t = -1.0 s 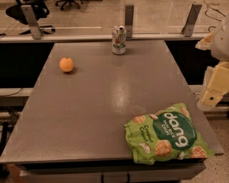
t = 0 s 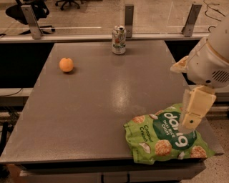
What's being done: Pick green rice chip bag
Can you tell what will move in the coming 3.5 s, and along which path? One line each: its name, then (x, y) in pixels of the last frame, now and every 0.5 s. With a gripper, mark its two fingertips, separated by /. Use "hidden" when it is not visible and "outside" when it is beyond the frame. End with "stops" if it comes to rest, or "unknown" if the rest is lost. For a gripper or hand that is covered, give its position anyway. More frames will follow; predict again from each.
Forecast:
green rice chip bag: (167, 135) (167, 135) (167, 135) (166, 135) (165, 133) (155, 110) (144, 87) (138, 71)
robot gripper: (171, 69)/(184, 131) (161, 85)/(177, 150) (154, 96)/(170, 160) (149, 106)/(158, 152) (146, 112)/(150, 145) (140, 91)/(143, 118) (135, 71)/(135, 92) (132, 57)/(130, 74)

